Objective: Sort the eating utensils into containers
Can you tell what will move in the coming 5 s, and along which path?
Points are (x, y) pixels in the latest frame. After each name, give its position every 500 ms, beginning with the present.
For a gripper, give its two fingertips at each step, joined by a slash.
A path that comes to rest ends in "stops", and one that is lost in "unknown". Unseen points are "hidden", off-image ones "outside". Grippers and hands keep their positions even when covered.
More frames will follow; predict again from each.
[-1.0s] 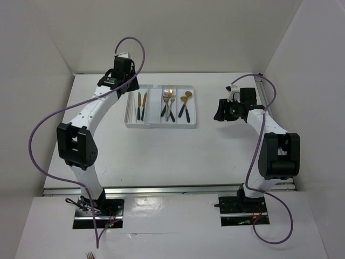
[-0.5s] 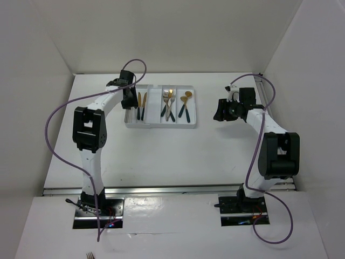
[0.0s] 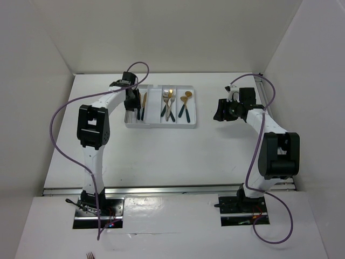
gold knife with dark green handle: (139, 106) (139, 106) (140, 106) (140, 106) (140, 106) (140, 105) (139, 105) (139, 104) (137, 95) (152, 102) (152, 107)
gold knife with dark green handle: (144, 106) (144, 106) (144, 106) (144, 106) (143, 105) (143, 105) (142, 105) (141, 104) (138, 94) (153, 101) (155, 107)
robot's left gripper: (134, 110)/(139, 110) (137, 110)/(142, 110) (139, 111)/(145, 111) (139, 111)/(144, 111) (139, 111)/(143, 111) (138, 111)/(144, 111) (139, 110)/(142, 110) (138, 110)/(140, 110) (137, 100)/(138, 99) (151, 107)/(153, 106) (148, 108)/(157, 106)

